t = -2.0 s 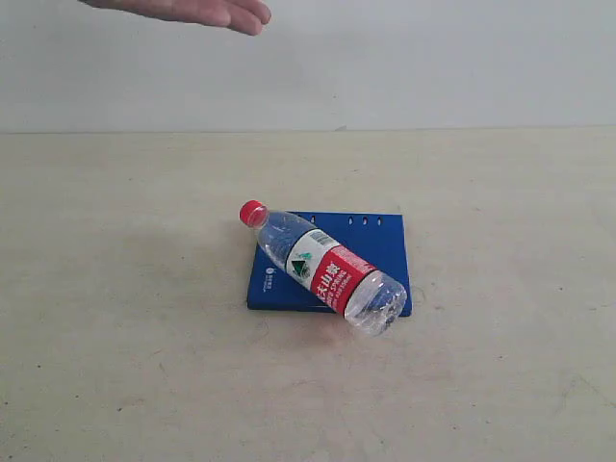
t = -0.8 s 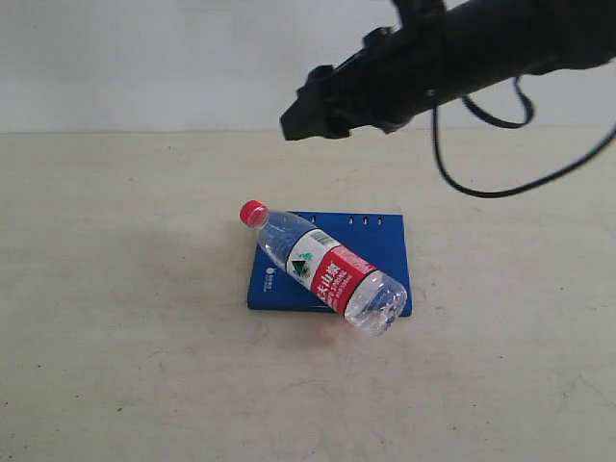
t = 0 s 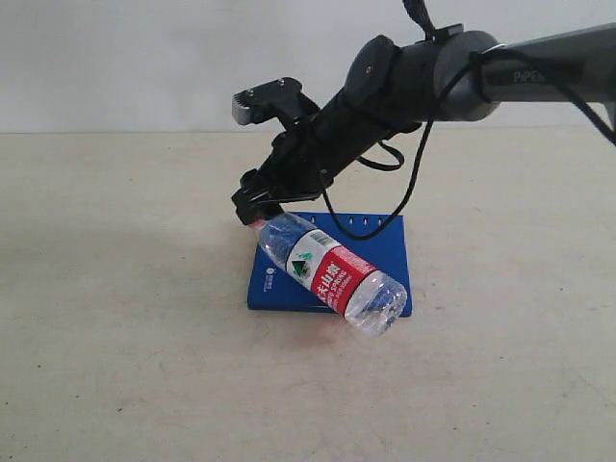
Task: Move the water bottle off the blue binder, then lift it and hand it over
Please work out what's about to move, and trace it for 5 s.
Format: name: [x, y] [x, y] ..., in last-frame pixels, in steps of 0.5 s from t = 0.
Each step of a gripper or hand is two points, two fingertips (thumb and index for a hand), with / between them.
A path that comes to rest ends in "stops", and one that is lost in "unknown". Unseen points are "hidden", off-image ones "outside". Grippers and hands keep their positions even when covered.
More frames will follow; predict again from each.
clear water bottle with red cap: [325, 269] [349, 248] [415, 190] [474, 142] [467, 154] stops
human hand: outside outside outside outside [185, 81]/[211, 153] [189, 82]/[211, 138] [85, 9]/[114, 32] [200, 38]/[221, 111] [230, 16]/[251, 91] [202, 25]/[228, 95] [217, 0]/[250, 38]
robot's left gripper: outside outside outside outside outside outside outside outside outside outside [103, 315]/[108, 314]
robot's right gripper: [243, 214]/[278, 195] [248, 235]/[272, 219] [405, 103]/[430, 93] [465, 62]/[489, 56] [460, 91]/[488, 82] outside [308, 255]/[325, 236] [403, 407]/[403, 406] [410, 285]/[416, 288] [418, 289]/[458, 302] [425, 273]/[467, 286]

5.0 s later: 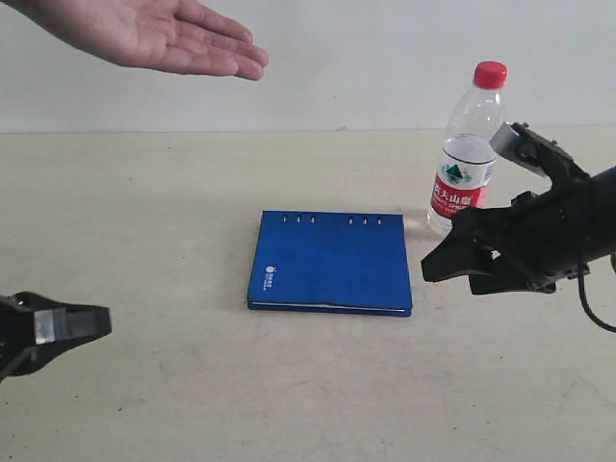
blue ring binder: [330, 263] [330, 263] [330, 263] [296, 259] [279, 254] [266, 253] [264, 252] [264, 252] [284, 251] [285, 259] [280, 268]
human hand: [217, 0]/[250, 38] [212, 0]/[244, 38] [242, 0]/[290, 51] [263, 0]/[310, 17] [264, 0]/[309, 17] [263, 0]/[307, 22] [263, 0]/[307, 23] [260, 0]/[304, 22] [265, 0]/[309, 26] [266, 0]/[309, 24] [264, 0]/[308, 20]
robot's left gripper: [103, 315]/[108, 314] [185, 282]/[214, 266] [218, 275]/[240, 256] [219, 265]/[241, 249] [222, 262]/[243, 247] [227, 258]/[245, 244] [207, 253]/[232, 244] [178, 242]/[209, 235] [236, 257]/[251, 241] [250, 255]/[251, 252] [250, 260]/[251, 259]
robot's right gripper: [425, 273]/[467, 286] [393, 262]/[429, 282] [386, 264]/[420, 284] [340, 251]/[362, 268] [318, 248]/[338, 262] [330, 253]/[330, 253] [325, 252]/[332, 255] [327, 248]/[362, 264] [323, 245]/[357, 261] [313, 251]/[333, 262] [316, 339]/[335, 341]

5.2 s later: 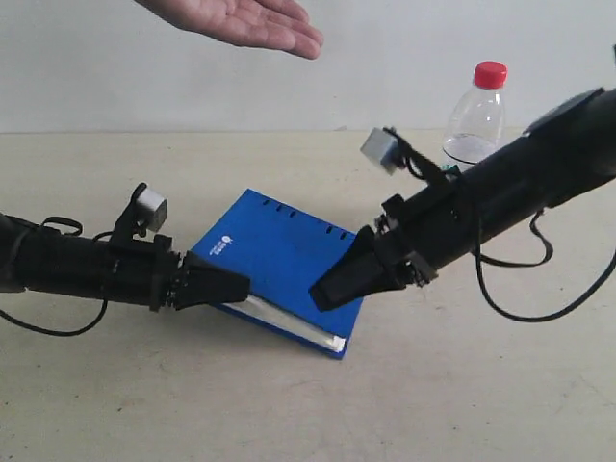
blue ring binder: [278, 271] [287, 332] [283, 343] [283, 343] [278, 355] [273, 368] [271, 373] [271, 365] [261, 377] [257, 385] [257, 385]
human hand: [264, 0]/[308, 18] [257, 0]/[300, 16] [251, 0]/[294, 14] [299, 28]/[309, 88] [282, 18]/[293, 74] [266, 8]/[278, 61] [248, 1]/[265, 49] [239, 0]/[267, 43] [231, 0]/[269, 34] [220, 0]/[259, 24] [209, 0]/[246, 24]
robot's left gripper: [249, 299]/[249, 298] [225, 370]/[225, 372] [223, 372]/[224, 374] [223, 372]/[223, 374] [221, 378]/[221, 380] [215, 398]/[215, 400] [209, 412]/[208, 415] [221, 357]/[228, 375] [209, 305]/[216, 307] [194, 274]/[217, 274] [133, 396]/[165, 396]
robot's right gripper: [315, 299]/[332, 294] [343, 302]/[373, 287] [331, 284]/[362, 263] [319, 296]/[350, 280] [291, 308]/[317, 298] [288, 323]/[302, 315] [289, 345]/[299, 330] [297, 335]/[305, 325] [294, 293]/[298, 289] [284, 287]/[293, 280] [341, 323]/[377, 307]

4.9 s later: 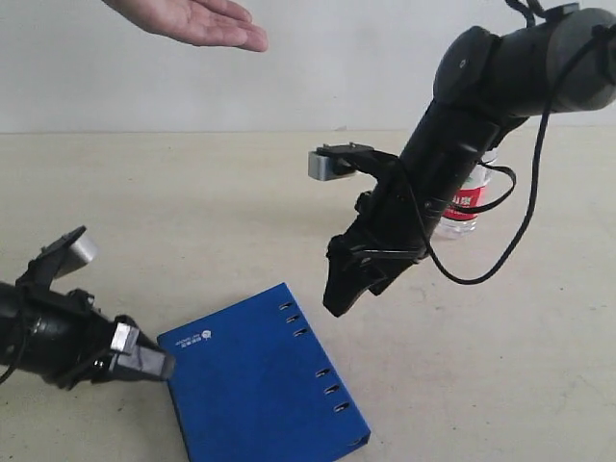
blue ring binder: [257, 385] [260, 384] [267, 382] [274, 381] [275, 383] [280, 378] [288, 369] [287, 367] [288, 366] [285, 356] [294, 303]
human hand: [212, 0]/[250, 18] [206, 0]/[243, 26] [203, 0]/[241, 20] [201, 0]/[240, 15] [200, 0]/[240, 13] [197, 0]/[237, 9] [194, 0]/[233, 4] [197, 0]/[237, 2] [193, 0]/[232, 15] [193, 0]/[232, 20] [212, 10]/[248, 43]
robot's left gripper: [144, 370]/[174, 369] [136, 402]/[167, 400] [161, 394]/[189, 387] [213, 365]/[227, 352] [211, 379]/[218, 375] [212, 376]/[229, 362] [254, 354]/[256, 353] [259, 350]/[260, 350] [253, 349]/[269, 351] [187, 287]/[198, 284] [172, 238]/[174, 238]
robot's right gripper: [331, 310]/[366, 292] [358, 279]/[392, 286] [325, 301]/[351, 322] [295, 329]/[322, 345] [294, 331]/[320, 346] [293, 331]/[319, 345] [296, 331]/[321, 344] [298, 325]/[315, 332] [300, 325]/[313, 329] [296, 320]/[307, 323] [303, 238]/[309, 236]

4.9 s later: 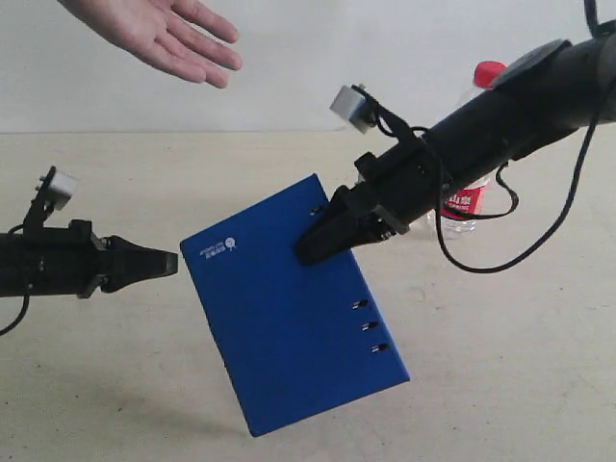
blue ring binder: [291, 306] [313, 283] [244, 142] [200, 137] [181, 122] [236, 114] [232, 125] [216, 68] [174, 38] [177, 10] [214, 3]
human hand: [197, 0]/[236, 38] [305, 78]/[329, 76] [234, 114]/[285, 46] [201, 97]/[245, 43] [211, 50]/[226, 14] [250, 9]/[255, 5] [249, 26]/[247, 17] outside outside outside outside
robot's left gripper: [176, 261]/[178, 261] [144, 165]/[146, 166] outside outside outside outside outside outside outside outside outside
robot's right gripper: [298, 253]/[305, 252] [325, 247]/[330, 233] [255, 107]/[266, 91] [234, 116]/[261, 83] [315, 42]/[346, 4] outside outside outside [612, 327]/[612, 327] [583, 402]/[583, 402] outside

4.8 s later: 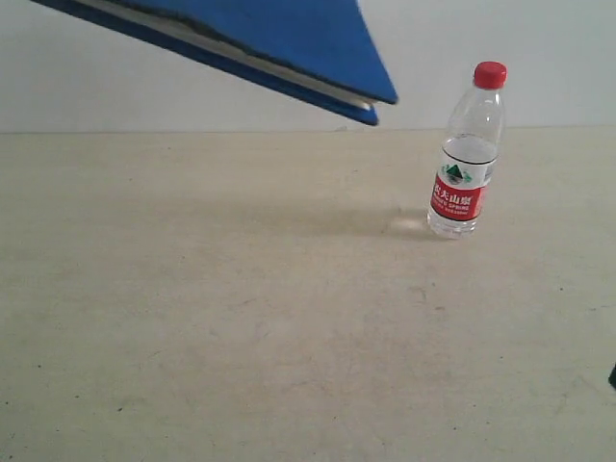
blue ring binder: [212, 0] [217, 8] [236, 11] [277, 9] [246, 143] [231, 215] [241, 196] [255, 180] [246, 145] [227, 85] [236, 35]
human hand: outside outside outside outside outside [225, 140]/[199, 170] [232, 114]/[205, 148] [239, 95]/[210, 134] [220, 58]/[194, 98] outside outside

